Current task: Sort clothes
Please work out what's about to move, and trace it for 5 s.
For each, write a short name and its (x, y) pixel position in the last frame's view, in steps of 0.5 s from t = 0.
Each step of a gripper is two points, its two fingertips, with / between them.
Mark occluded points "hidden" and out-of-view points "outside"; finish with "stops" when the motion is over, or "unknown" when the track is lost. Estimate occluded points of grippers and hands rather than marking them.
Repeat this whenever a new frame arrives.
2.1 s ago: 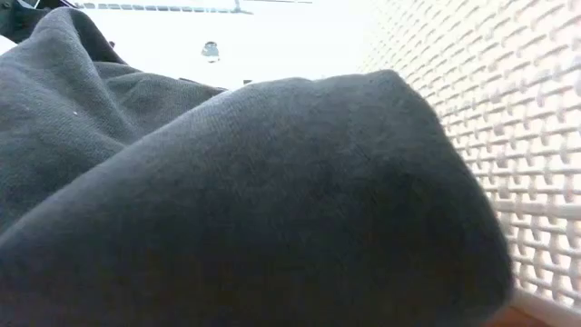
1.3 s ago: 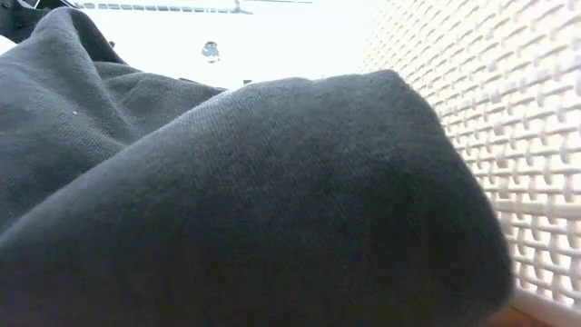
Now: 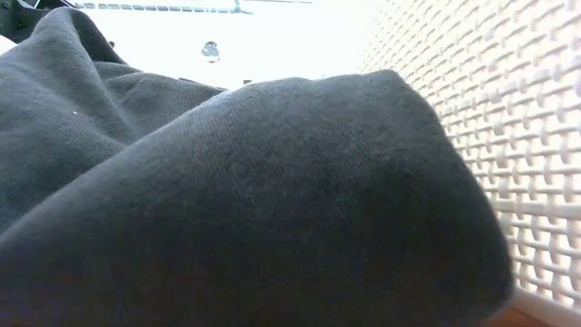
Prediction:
robot's right gripper: (498, 64)/(476, 78) (498, 64)/(476, 78) (498, 64)/(477, 79) (498, 64)/(476, 79) (497, 39)/(476, 58) (500, 6)/(479, 26) outside outside outside outside outside

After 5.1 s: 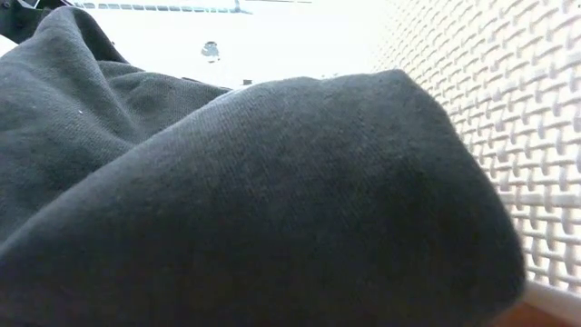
robot's right gripper: outside outside outside outside (206, 42)/(213, 50) (200, 59)/(208, 70) outside outside outside/(275, 4) (231, 123)/(241, 135) (213, 170)/(227, 178)

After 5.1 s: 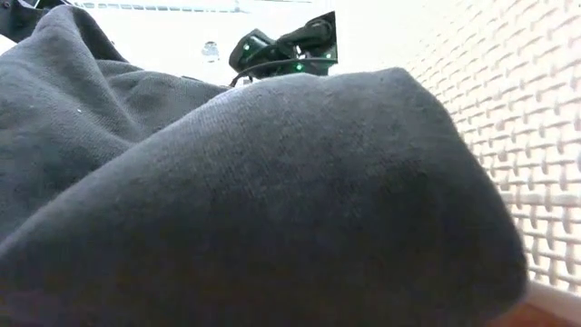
robot's left gripper: (109, 60)/(71, 36) (109, 59)/(71, 36) (112, 59)/(74, 38) (114, 60)/(77, 39) (118, 62)/(83, 42) stops
robot's right gripper: (216, 171)/(228, 180) (230, 57)/(234, 78) (238, 173)/(242, 187) (238, 216)/(238, 218) (238, 69)/(238, 69) outside outside outside (395, 78)/(395, 78) (401, 123)/(403, 124) (394, 118)/(398, 123)

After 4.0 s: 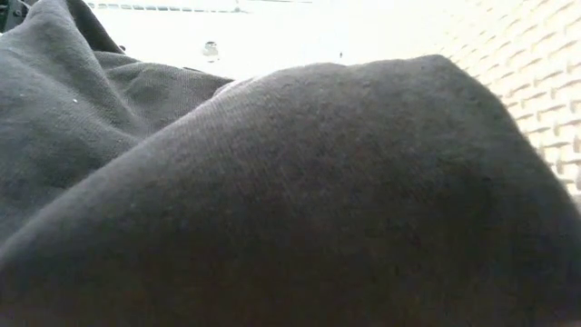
robot's left gripper: (120, 64)/(86, 45) (120, 64)/(86, 45) (120, 63)/(86, 45) (120, 63)/(86, 45) (120, 35)/(85, 14) (123, 10)/outside (159, 57)/(156, 44) (159, 124)/(164, 130) (155, 174)/(160, 180) (160, 171)/(161, 171) (163, 103)/(163, 103)
robot's right gripper: (395, 78)/(395, 78) (401, 123)/(403, 124) (394, 118)/(398, 123) (384, 86)/(390, 92) outside/(360, 6) outside outside outside outside outside outside

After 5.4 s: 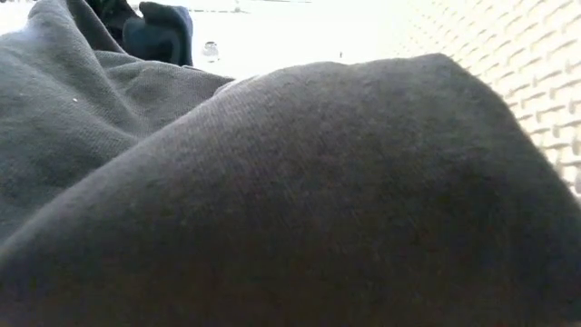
navy blue garment: (160, 47) (165, 43) (169, 38) (180, 37) (229, 31) (306, 26) (350, 44) hidden hidden hidden hidden
robot's left gripper: (164, 38)/(164, 37) outside outside outside outside (149, 19)/(134, 4) (142, 40)/(122, 25) (145, 62)/(125, 49) stops
robot's right gripper: outside outside/(206, 21) (178, 5)/(192, 29) (185, 17)/(186, 19) outside outside (403, 31)/(404, 31) (426, 85)/(427, 84) (434, 112)/(435, 112) (427, 111)/(429, 111) (427, 109)/(428, 109)

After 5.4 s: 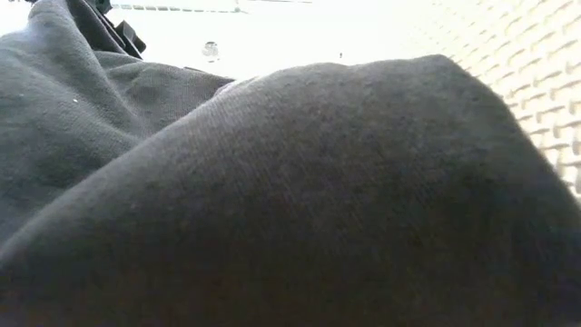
white garment: hidden hidden hidden hidden hidden (170, 46) (186, 43) (172, 40) (159, 36) (165, 35) (195, 36)
robot's left gripper: (141, 64)/(121, 48) (131, 98)/(99, 81) (143, 168)/(121, 171) (141, 195)/(139, 196) (179, 102)/(177, 102) (183, 7)/(182, 6) outside outside outside outside outside
robot's right gripper: (434, 109)/(436, 109) (427, 109)/(436, 109) (422, 105)/(431, 106) (421, 100)/(429, 102) (387, 56)/(395, 63) outside outside outside/(220, 2) outside outside outside

